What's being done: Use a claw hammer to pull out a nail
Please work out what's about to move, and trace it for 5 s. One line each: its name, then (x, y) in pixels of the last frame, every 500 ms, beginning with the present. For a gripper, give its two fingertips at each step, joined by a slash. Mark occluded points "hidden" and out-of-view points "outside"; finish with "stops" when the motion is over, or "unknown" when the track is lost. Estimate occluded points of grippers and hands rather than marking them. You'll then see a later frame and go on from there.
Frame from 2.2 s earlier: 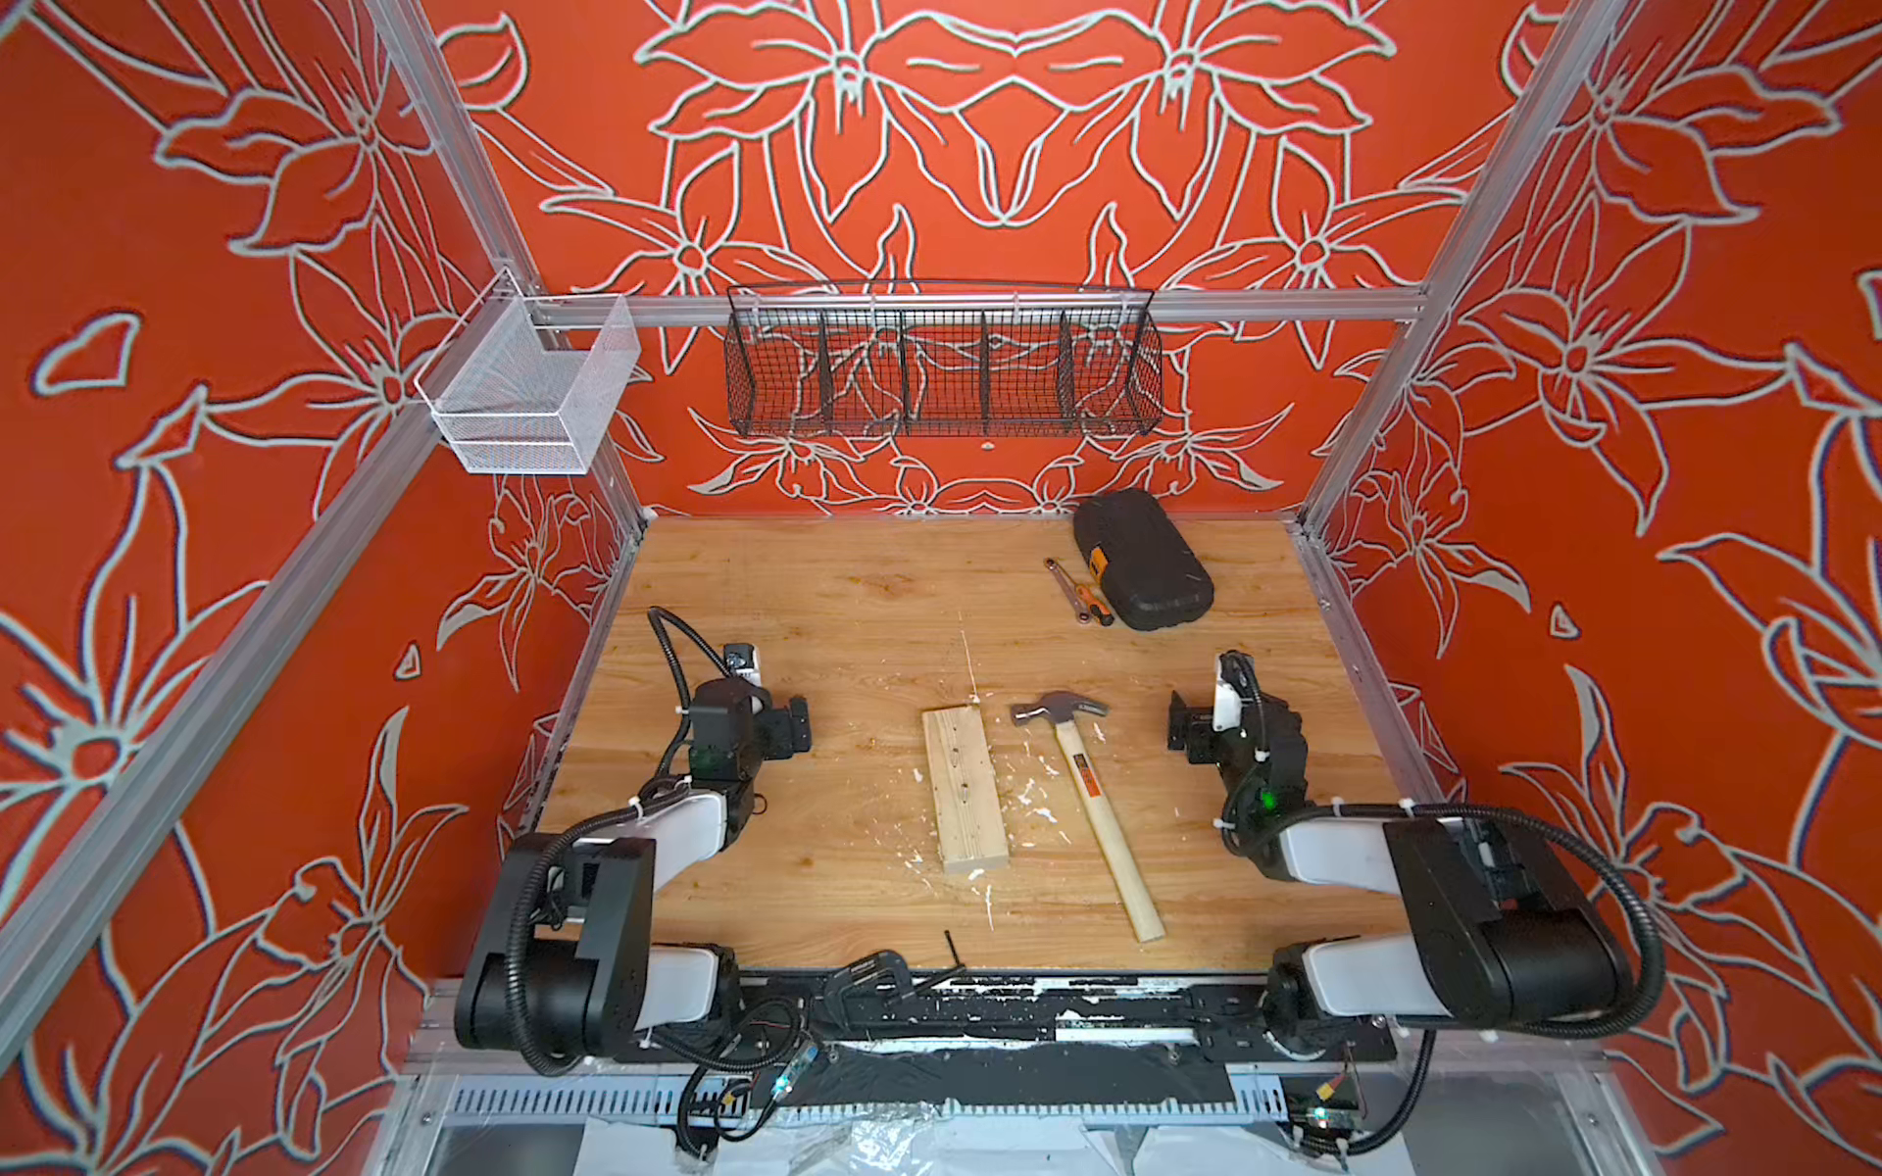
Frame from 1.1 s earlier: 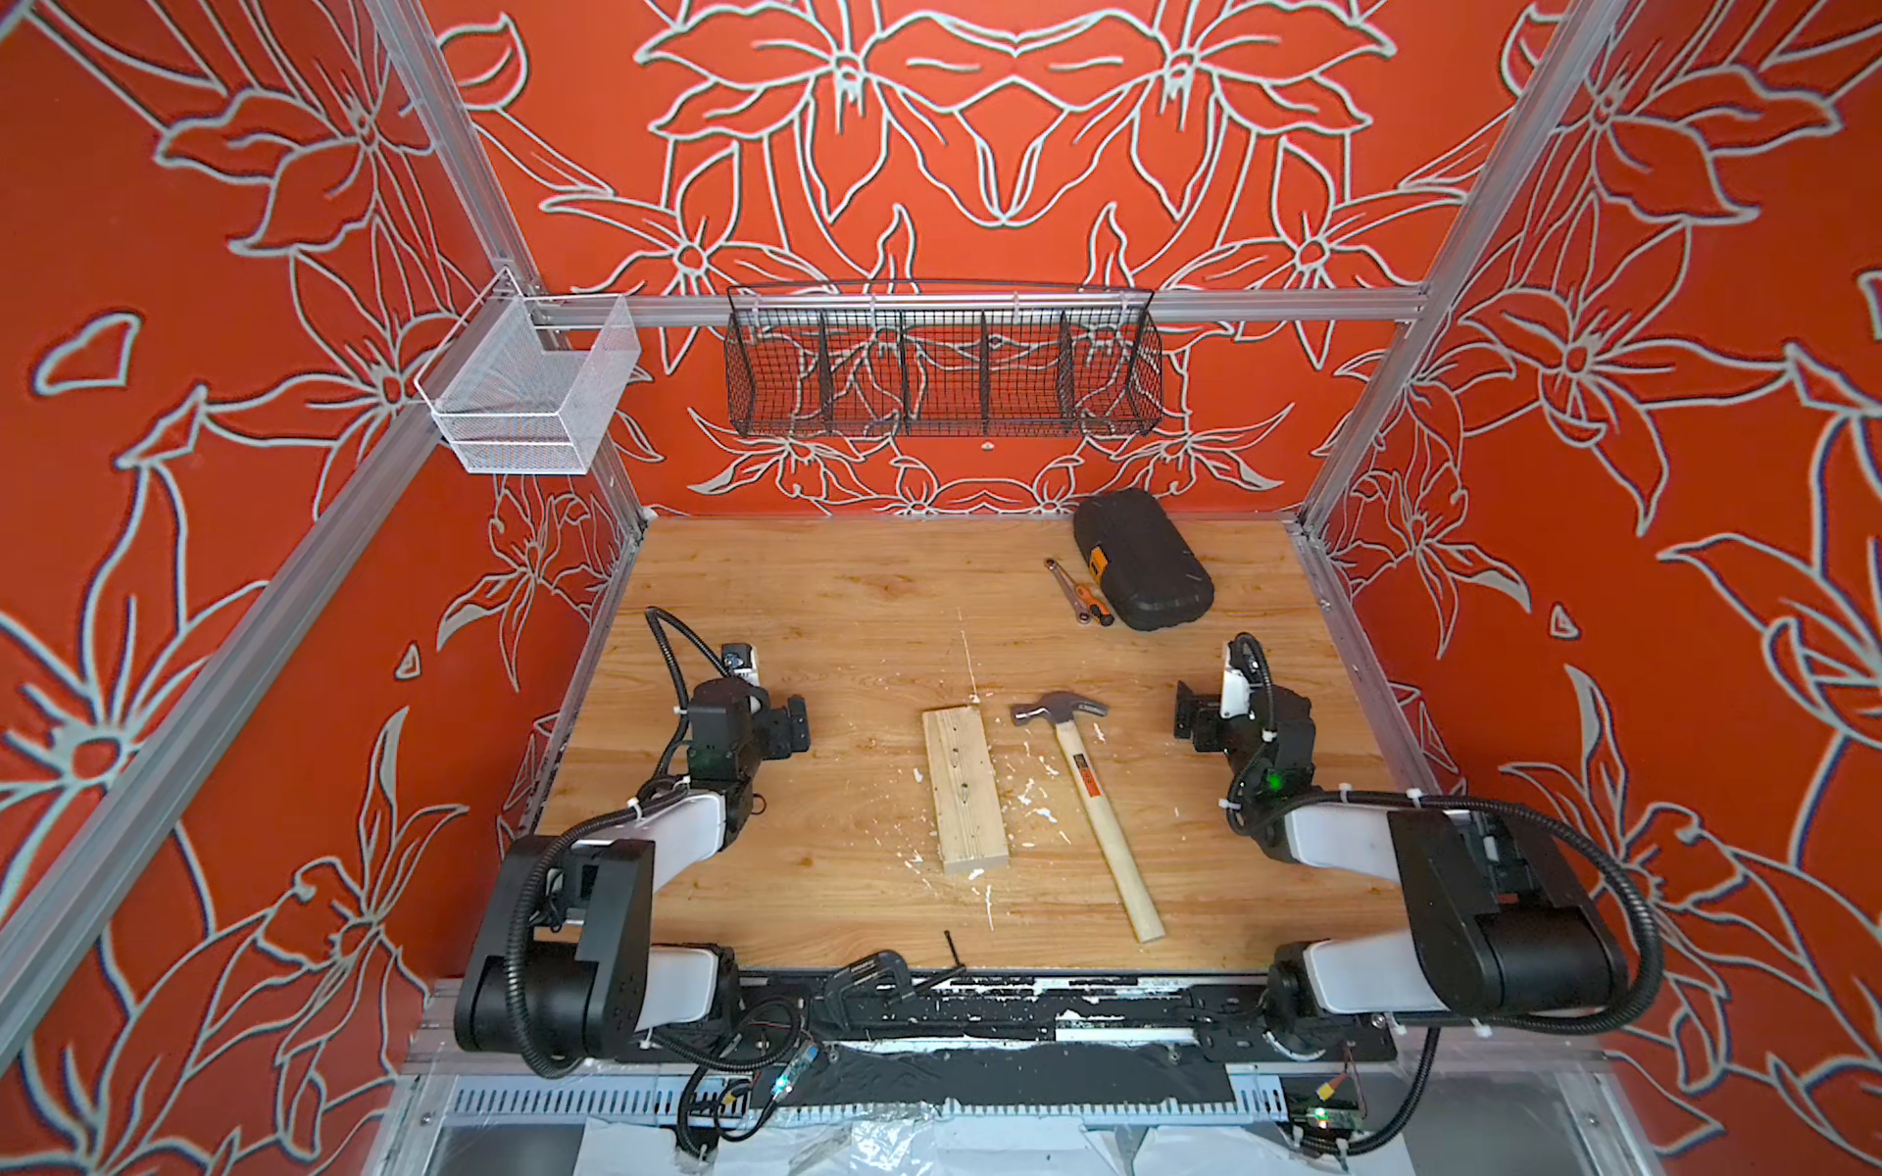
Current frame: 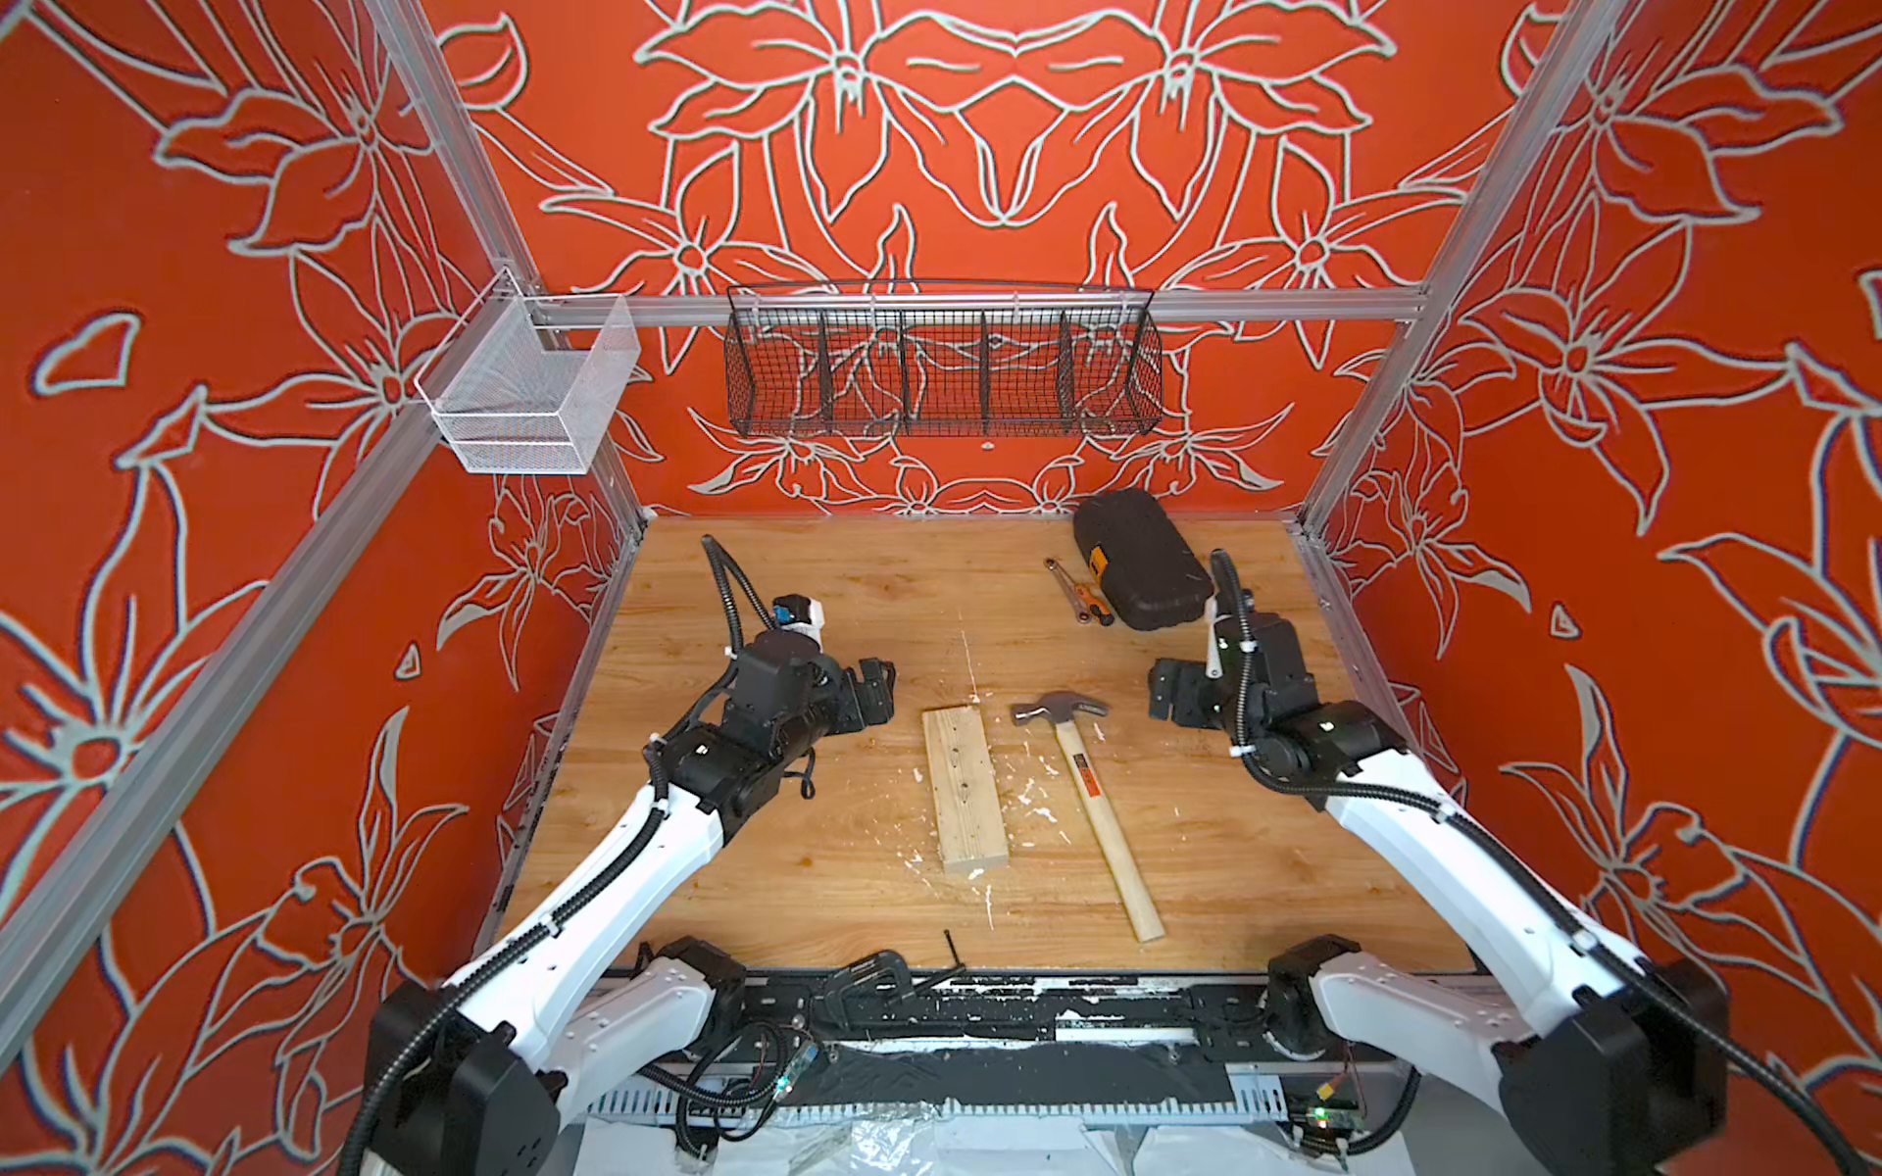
left gripper: (891, 667)/(891, 714) (912, 720)/(909, 756) (909, 741)/(906, 770) (906, 761)/(903, 785) (904, 761)/(901, 785) (906, 754)/(903, 778) (925, 714)/(920, 736) (962, 682)/(947, 706) (1004, 680)/(980, 713) (1024, 692)/(996, 727) (1030, 708)/(1003, 734)
right gripper: (1153, 714)/(1156, 664) (1082, 764)/(1082, 723) (1070, 767)/(1084, 739) (1059, 770)/(1085, 756) (1062, 769)/(1085, 756) (1070, 774)/(1090, 761) (1084, 776)/(1105, 761) (1068, 777)/(1089, 762) (1049, 779)/(1070, 764) stops

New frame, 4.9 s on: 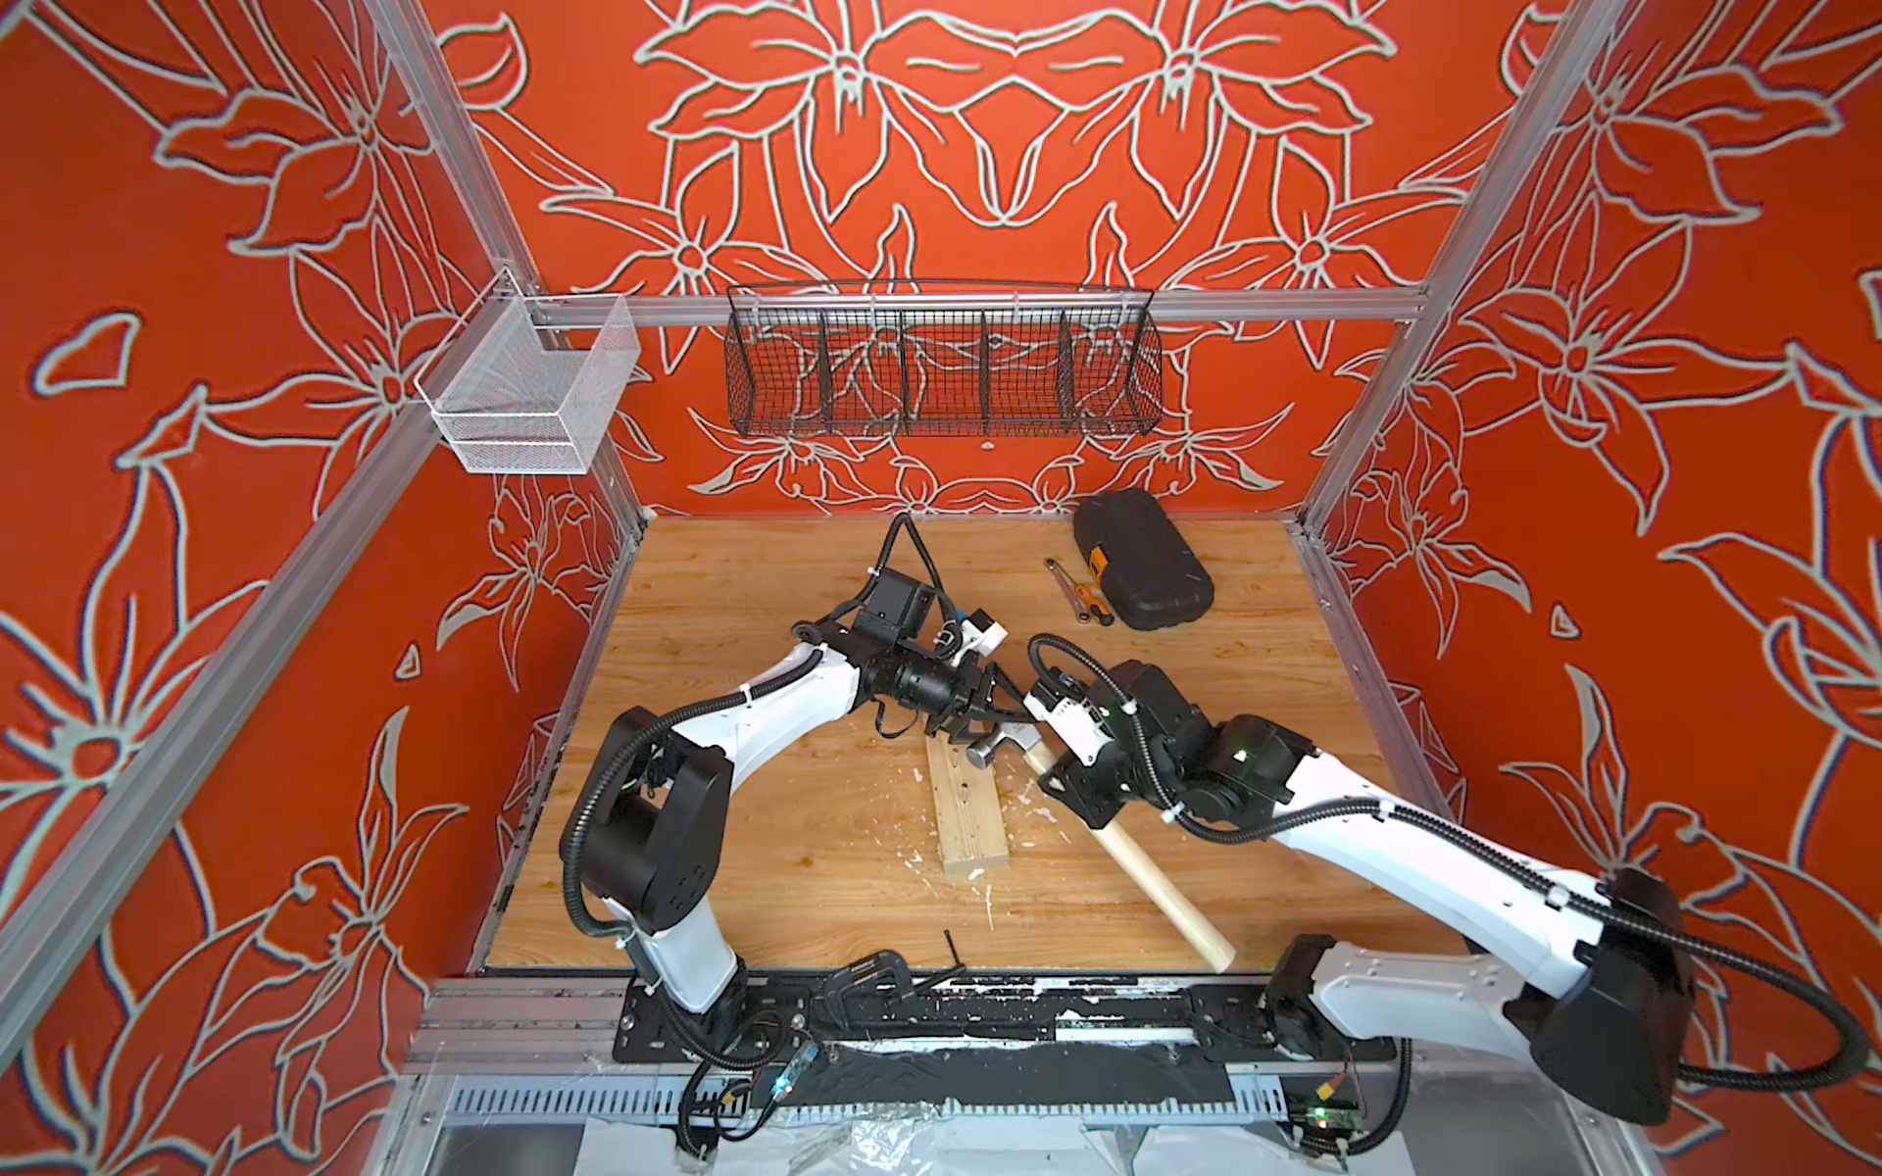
claw hammer with wooden handle: (1109, 832) (1109, 832) (1110, 827) (1107, 803) (1097, 751) (1086, 700) (1088, 666) (1098, 645) stops
left gripper: (1029, 706)/(1000, 735) (1032, 717)/(1017, 732) (1038, 717)/(1023, 730) (1037, 708)/(1023, 720) (1026, 684)/(1014, 698) (1016, 659)/(1006, 676) (1010, 642)/(1001, 660) stops
right gripper: (1044, 779)/(1064, 764) (1044, 779)/(1064, 764) (1046, 777)/(1068, 761) (1054, 778)/(1069, 754) (1070, 782)/(1067, 742) (1087, 786)/(1065, 731) (1099, 763)/(1074, 703) (1107, 723)/(1091, 663) (1095, 674)/(1087, 627) (1093, 656)/(1088, 619) (1096, 647)/(1090, 615)

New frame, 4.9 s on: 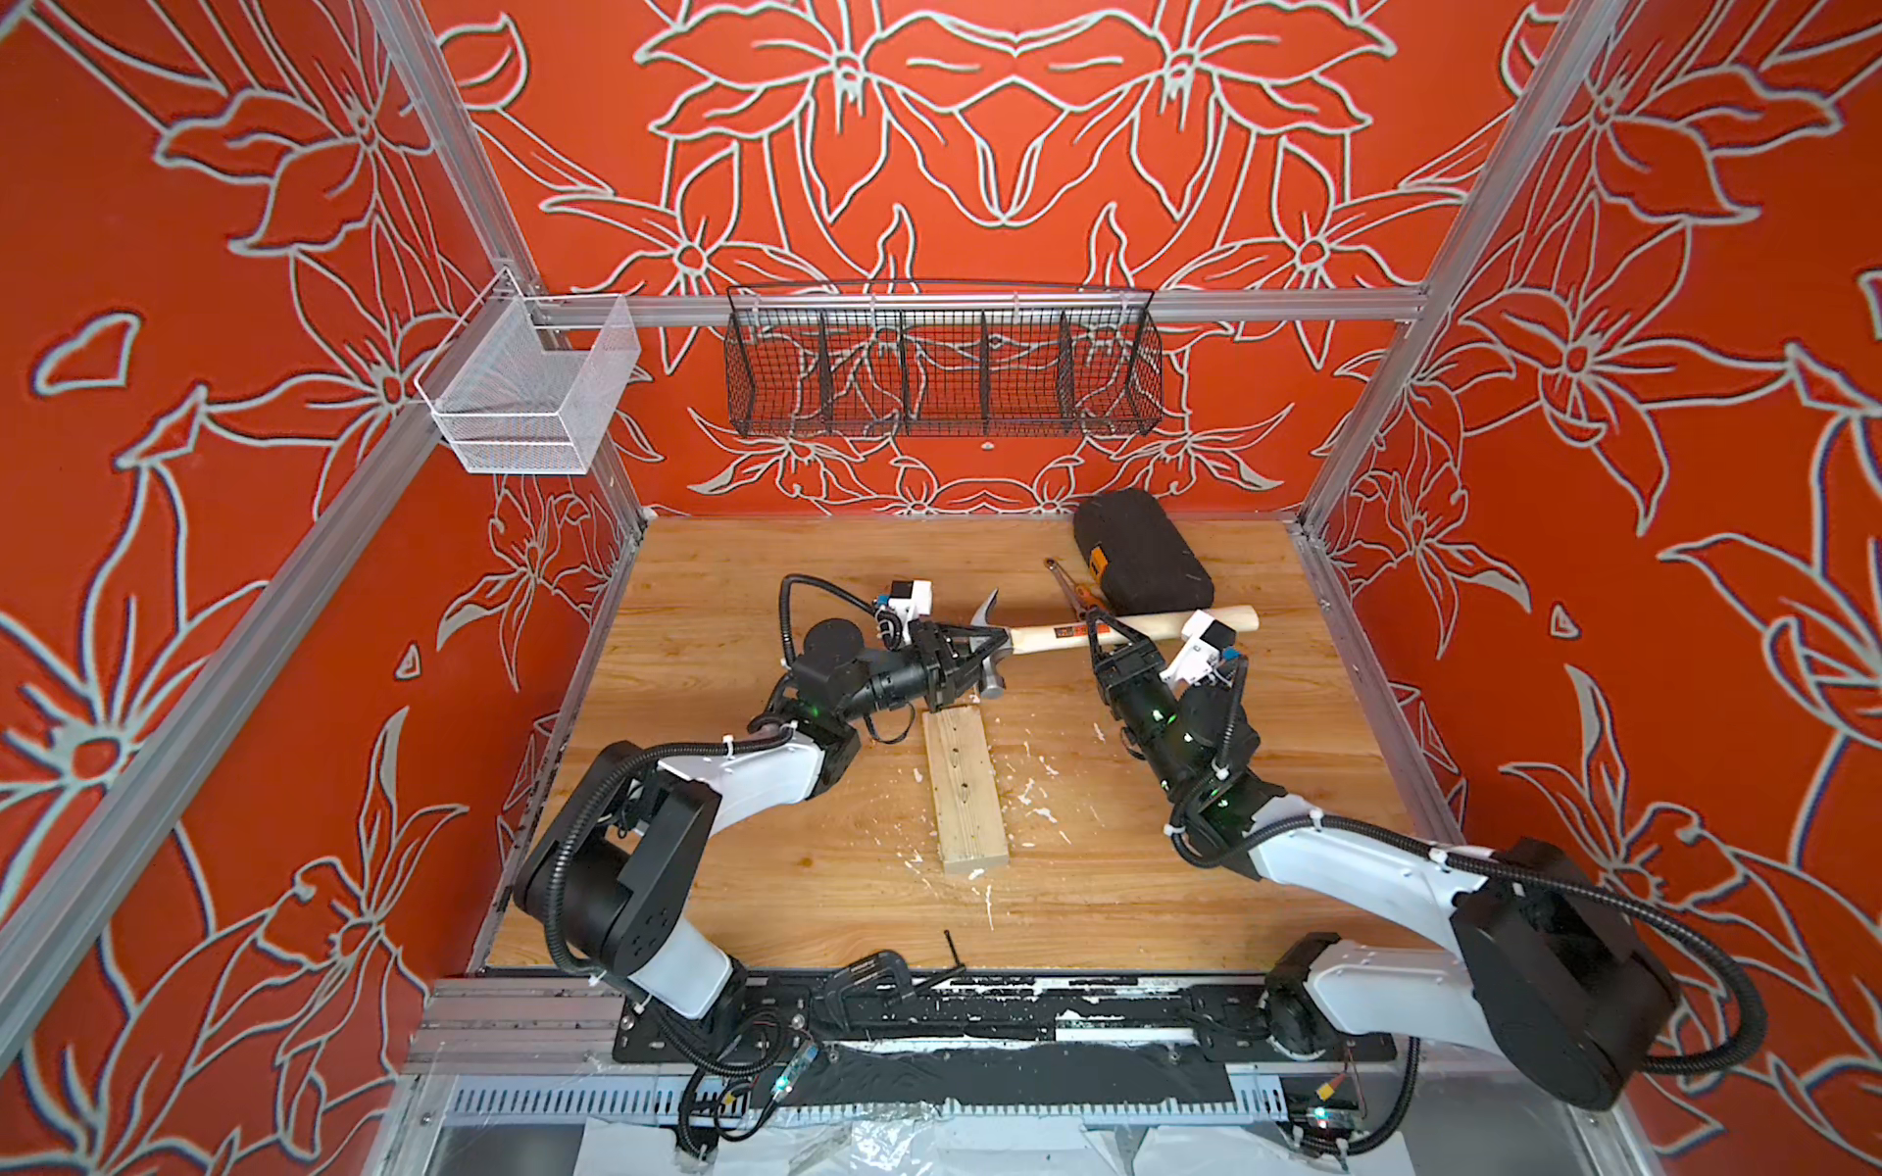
claw hammer with wooden handle: (1103, 632) (1094, 626) (1088, 623) (1105, 613) (1120, 619) (1129, 632) (1129, 676) (1109, 720) (1038, 770) (997, 761) (984, 750)
left gripper: (1012, 632)/(1003, 650) (1009, 647)/(1000, 667) (1006, 647)/(997, 667) (1018, 649)/(1004, 677) (1018, 661)/(996, 700) (981, 645)/(966, 680) (948, 666)/(930, 687) (941, 682)/(923, 700) (941, 714)/(923, 729) (950, 729)/(929, 747) (943, 736)/(923, 752)
right gripper: (1097, 650)/(1091, 617) (1091, 638)/(1085, 606) (1091, 632)/(1082, 603) (1108, 625)/(1099, 598) (1114, 628)/(1103, 602) (1117, 647)/(1104, 615) (1115, 693)/(1098, 649) (1100, 741)/(1076, 697) (1015, 767)/(1029, 744) (973, 761)/(994, 747) (960, 755)/(982, 742)

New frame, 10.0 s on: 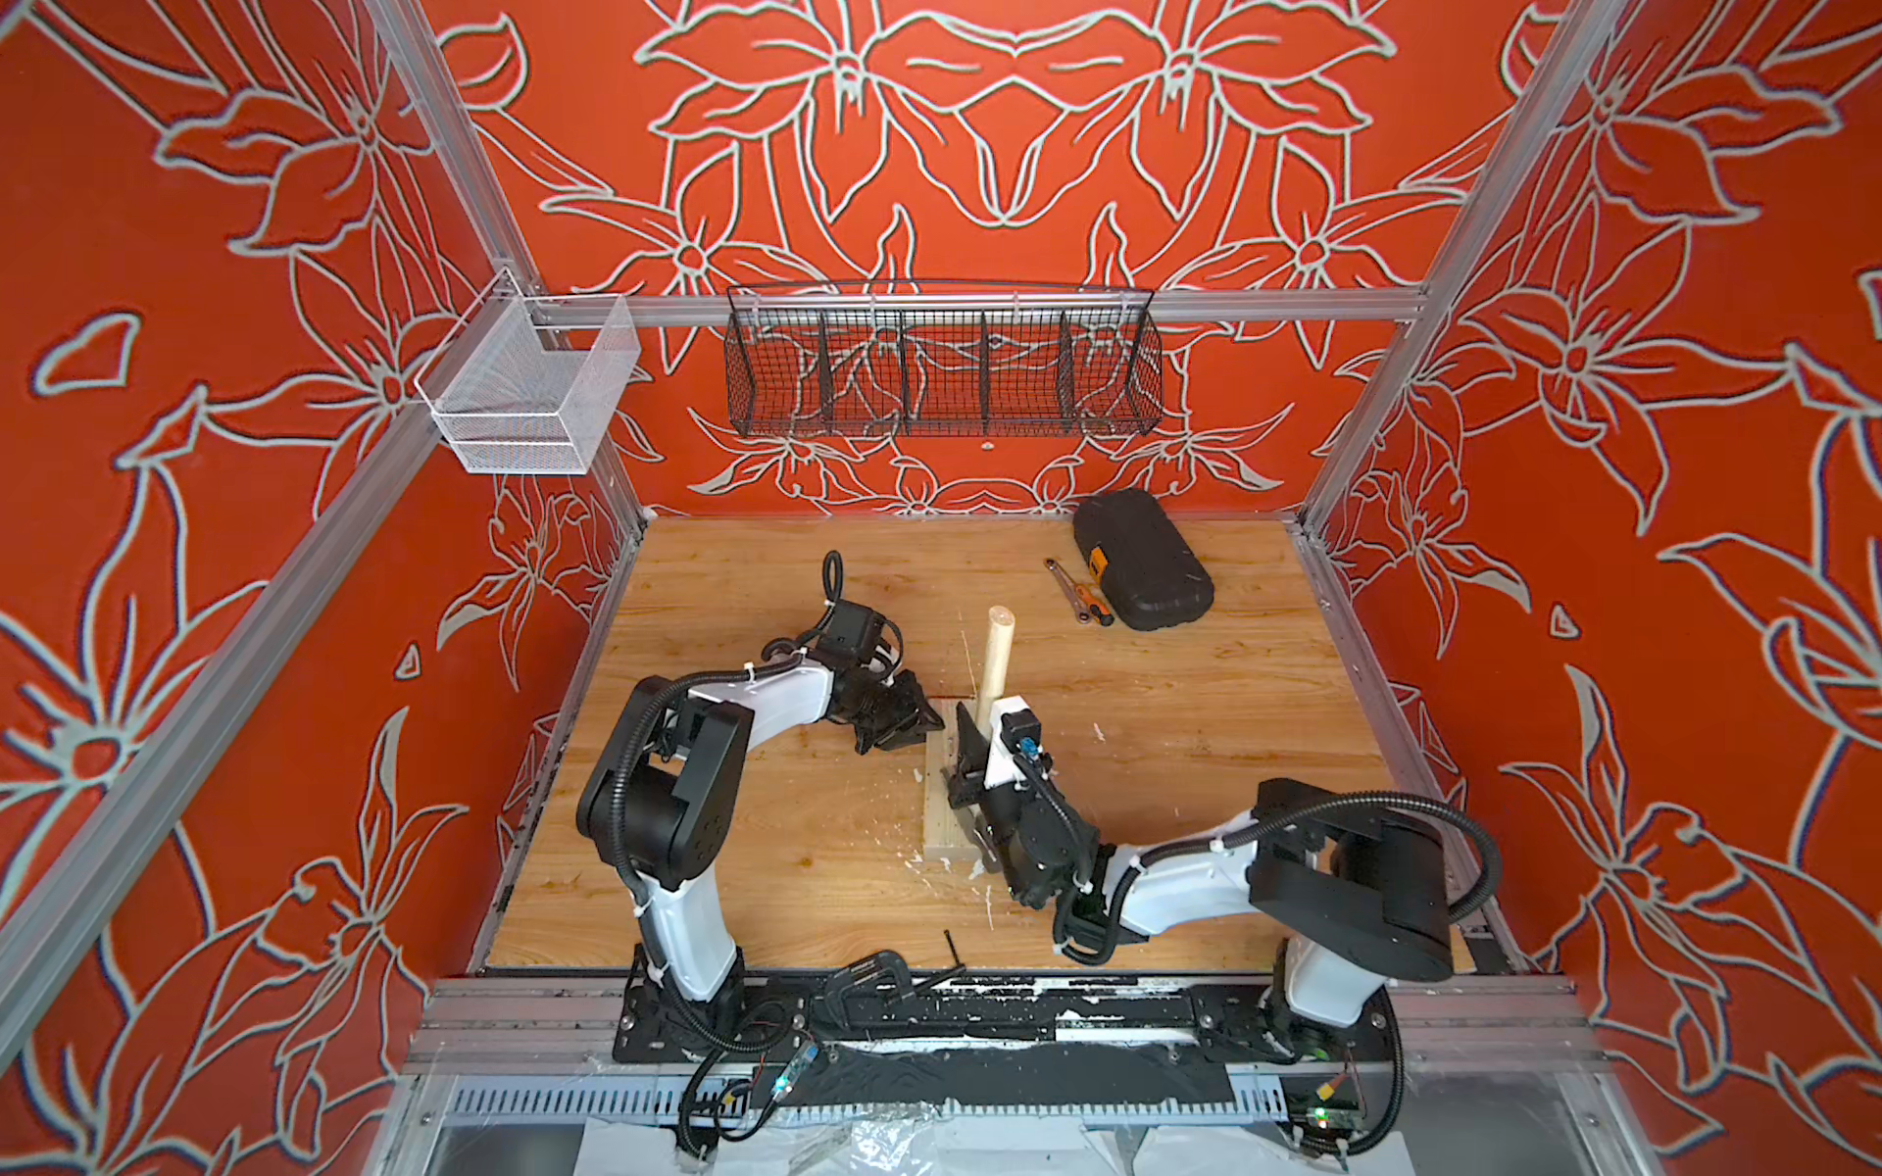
claw hammer with wooden handle: (982, 747) (986, 763) (987, 780) (983, 794) (979, 801) (977, 788) (982, 754) (1001, 731) (1013, 723) (1016, 714) (1026, 715)
pale wooden block: (953, 785) (949, 786) (947, 789) (947, 793) (947, 798) (954, 799) (980, 793) (1012, 783) (1027, 773) stops
left gripper: (944, 723)/(923, 738) (945, 723)/(925, 739) (948, 723)/(928, 741) (951, 724)/(930, 742) (954, 726)/(933, 744) (953, 730)/(934, 746) (955, 739)/(937, 753) (965, 733)/(946, 748) (972, 714)/(952, 729) stops
right gripper: (965, 720)/(991, 723) (965, 736)/(991, 740) (963, 754)/(990, 760) (959, 769)/(986, 775) (954, 777)/(982, 783) (953, 772)/(981, 773) (962, 751)/(987, 744) (982, 731)/(1006, 723) (991, 721)/(1015, 712) (991, 706)/(1017, 698) (1006, 708)/(1030, 700)

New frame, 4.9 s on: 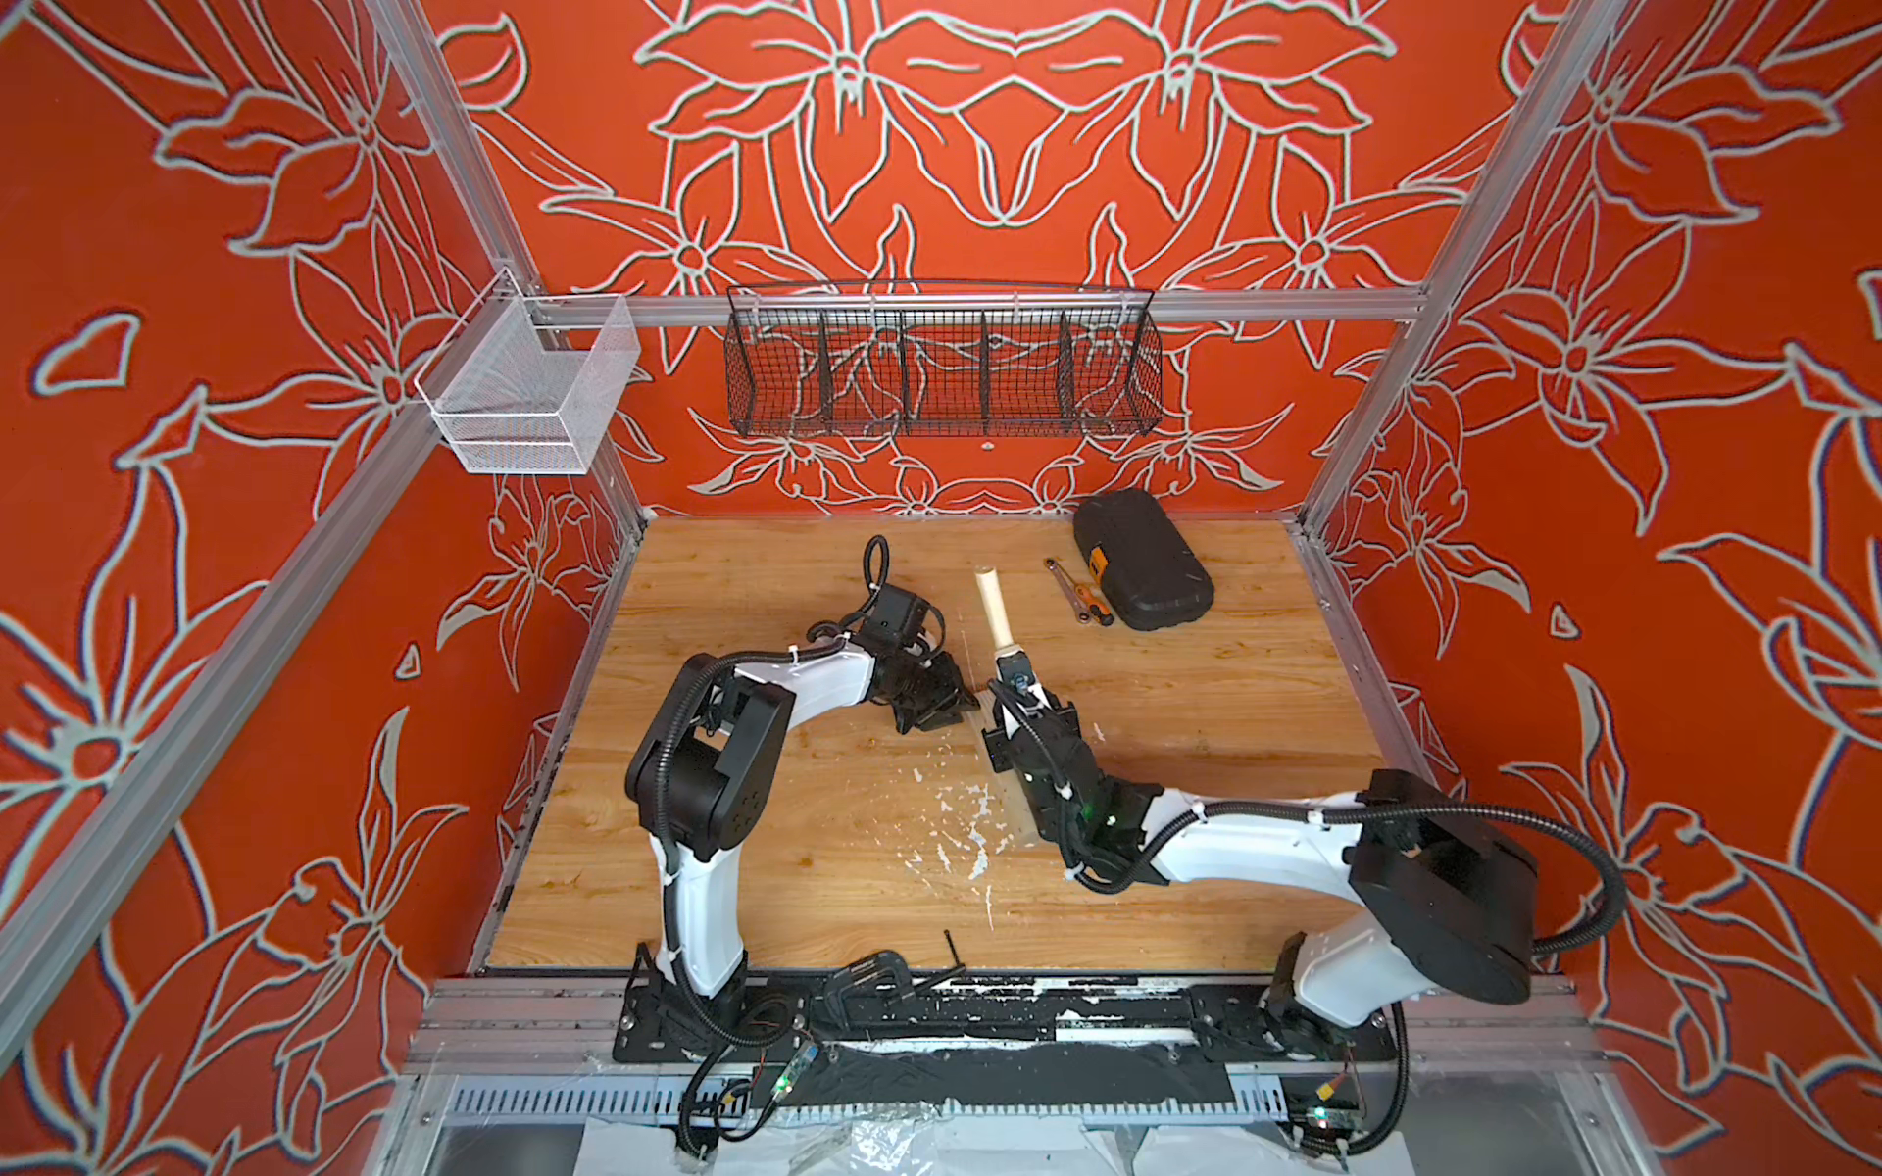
claw hammer with wooden handle: (1020, 711) (1064, 735) (1073, 750) (1055, 725) (1051, 714) (1060, 721) (1075, 734) (1072, 744) (1058, 748) (1054, 741) (1059, 729)
right gripper: (1000, 706)/(1023, 697) (1044, 720)/(1073, 720) (1050, 732)/(1076, 732) (1035, 714)/(1061, 711) (1028, 705)/(1055, 700) (1038, 709)/(1064, 706) (1053, 718)/(1080, 719) (1049, 727)/(1075, 730) (1034, 744)/(1061, 747) (1033, 746)/(1059, 744) (1041, 738)/(1067, 729)

